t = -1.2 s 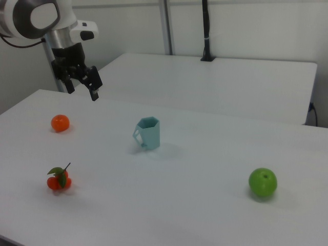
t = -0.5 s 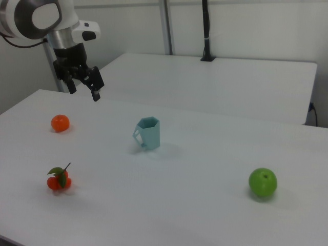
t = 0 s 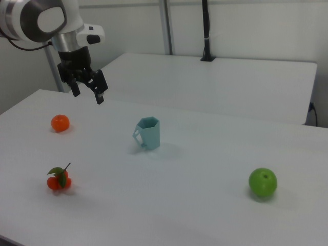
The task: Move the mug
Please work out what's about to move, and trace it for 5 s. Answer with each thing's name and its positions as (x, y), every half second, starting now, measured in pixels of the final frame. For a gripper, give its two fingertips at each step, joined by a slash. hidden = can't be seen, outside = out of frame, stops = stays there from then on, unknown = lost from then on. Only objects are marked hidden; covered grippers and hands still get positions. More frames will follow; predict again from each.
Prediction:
light blue hexagonal mug: (148, 133) (148, 133) (148, 133) (148, 133) (148, 133) (150, 131) (152, 129) (153, 127) (145, 119) (132, 109) (120, 131)
gripper: (100, 102)/(78, 96) (109, 102)/(92, 93) (128, 113)/(114, 103) (142, 131)/(129, 121) (143, 143)/(132, 135) (141, 144)/(137, 141) (146, 140)/(142, 137) (147, 139)/(143, 137) (149, 123)/(145, 121) (126, 110)/(122, 109) (109, 140)/(103, 139)

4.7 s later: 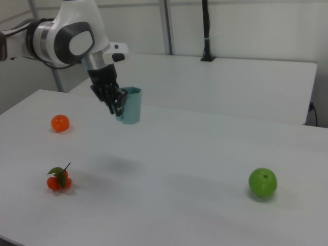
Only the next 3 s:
light blue hexagonal mug: (128, 105) (116, 144) (117, 166) (118, 177) stops
gripper: (119, 115)/(114, 114) (108, 154)/(101, 152) (113, 182)/(107, 181) (114, 190)/(108, 189) (117, 191)/(107, 189) (121, 191)/(97, 186) (102, 130)/(80, 125)

